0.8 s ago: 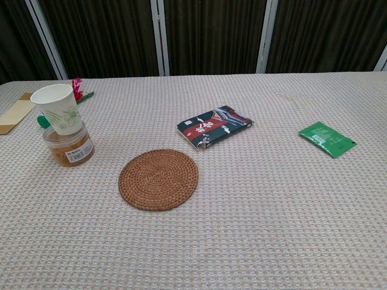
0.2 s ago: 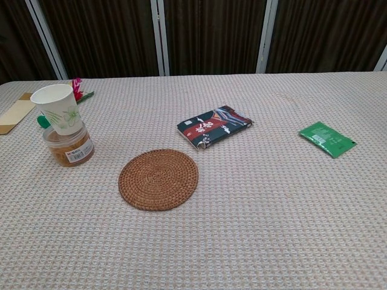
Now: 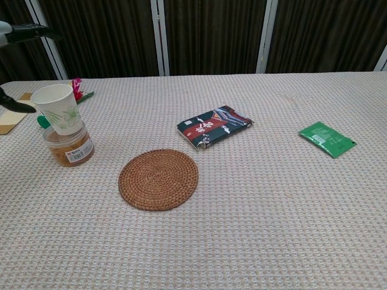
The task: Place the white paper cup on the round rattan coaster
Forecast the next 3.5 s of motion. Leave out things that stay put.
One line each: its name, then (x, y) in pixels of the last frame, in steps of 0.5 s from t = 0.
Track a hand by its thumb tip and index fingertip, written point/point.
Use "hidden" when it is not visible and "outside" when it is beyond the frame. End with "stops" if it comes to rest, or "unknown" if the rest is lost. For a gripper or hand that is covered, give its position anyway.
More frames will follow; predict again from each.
white paper cup: (59, 109) (59, 109) (53, 113) (96, 123) (135, 137) (150, 154) stops
five-fingered robot hand: (35, 111)/(62, 38) (67, 124)/(87, 82) (70, 125)/(74, 105) (111, 137)/(119, 114) (149, 152)/(160, 125) (157, 156)/(177, 111) (94, 131)/(120, 53) (10, 119)/(29, 26)

